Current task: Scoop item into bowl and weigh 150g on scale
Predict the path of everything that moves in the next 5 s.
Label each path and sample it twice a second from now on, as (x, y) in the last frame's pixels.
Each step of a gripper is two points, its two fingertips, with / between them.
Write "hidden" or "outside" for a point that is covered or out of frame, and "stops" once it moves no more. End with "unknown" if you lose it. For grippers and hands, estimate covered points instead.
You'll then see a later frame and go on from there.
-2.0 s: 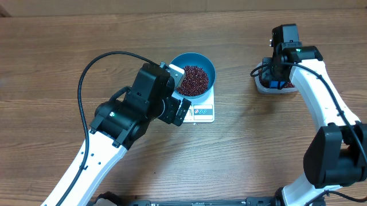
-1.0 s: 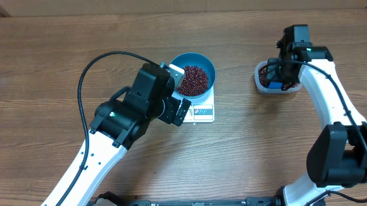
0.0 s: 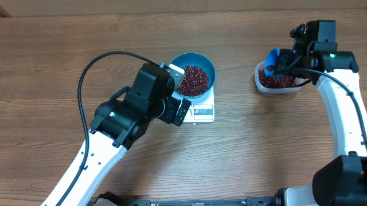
blue plastic scoop: (276, 62) (265, 57) (231, 50) (211, 55) (206, 55) (204, 52) (203, 46) (204, 46) stops
robot's right gripper: (279, 65)/(279, 65) (267, 59)/(267, 59) (235, 54)/(235, 54) (214, 62)/(214, 62) (213, 62)/(213, 62) (214, 59)/(214, 59) (213, 54)/(213, 54) stops

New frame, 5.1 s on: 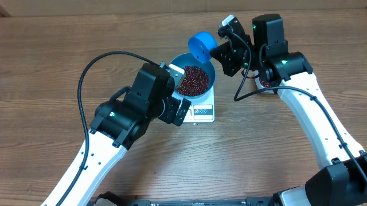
blue plastic scoop: (206, 48) (206, 51) (202, 60) (199, 72) (198, 74) (196, 69) (194, 64) (194, 63) (194, 62) (195, 65) (197, 71)
robot's right gripper: (213, 54)/(213, 54) (213, 55)/(213, 55) (209, 65)/(209, 65) (204, 75)/(204, 75) (204, 81)/(204, 81) (201, 73)/(201, 73) (200, 69)/(200, 69) (200, 68)/(200, 68) (201, 66)/(201, 66) (202, 69)/(202, 69) (204, 78)/(204, 78)

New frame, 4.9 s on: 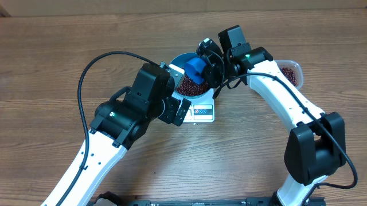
blue plastic scoop: (198, 70) (196, 74) (193, 66) (196, 59) (201, 58) (201, 60) (200, 61) (197, 61) (195, 61) (195, 59) (193, 62)
robot's right gripper: (204, 77)/(204, 77) (200, 78)/(200, 78) (199, 69)/(199, 69) (205, 65)/(205, 65) (207, 61)/(207, 61) (206, 62)/(206, 62) (205, 64)/(205, 64) (203, 68)/(203, 68) (203, 68)/(203, 68) (202, 65)/(202, 65) (200, 68)/(200, 68)

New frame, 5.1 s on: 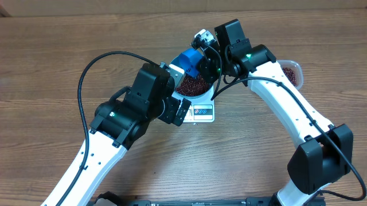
blue plastic scoop: (193, 62) (191, 62) (190, 63) (194, 64) (195, 68) (195, 73) (194, 78) (192, 74) (192, 67) (196, 67) (198, 60)
robot's right gripper: (199, 69)/(199, 69) (198, 69)/(198, 69) (197, 69)/(197, 69) (201, 69)/(201, 69) (202, 72)/(202, 72) (201, 78)/(201, 78) (197, 84)/(197, 84) (197, 76)/(197, 76) (199, 70)/(199, 70) (203, 70)/(203, 70) (206, 71)/(206, 71)

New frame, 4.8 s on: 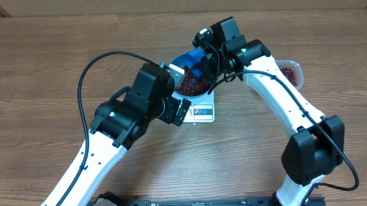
blue plastic scoop: (197, 61) (200, 58) (197, 51) (194, 59) (193, 59) (192, 59) (192, 59) (192, 60) (193, 53) (228, 39) (279, 38)
robot's right gripper: (204, 68)/(204, 68) (206, 65)/(206, 65) (203, 60)/(203, 60) (202, 66)/(202, 66) (200, 66)/(200, 66) (198, 68)/(198, 68) (199, 67)/(199, 67) (199, 65)/(199, 65) (197, 62)/(197, 62) (230, 39)/(230, 39) (284, 46)/(284, 46)

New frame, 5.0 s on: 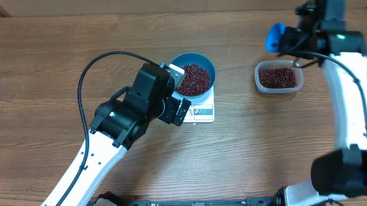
blue plastic scoop: (279, 38) (311, 50) (317, 47) (322, 40) (300, 57) (282, 72) (272, 79) stops
robot's right gripper: (284, 46)/(284, 46) (309, 62)/(309, 62) (310, 59)/(310, 59) (312, 51)/(312, 51) (295, 57)/(295, 57) (281, 69)/(281, 69) (273, 62)/(286, 81) (269, 55)/(291, 74) (252, 51)/(278, 59) (276, 47)/(312, 46) (278, 45)/(314, 43)

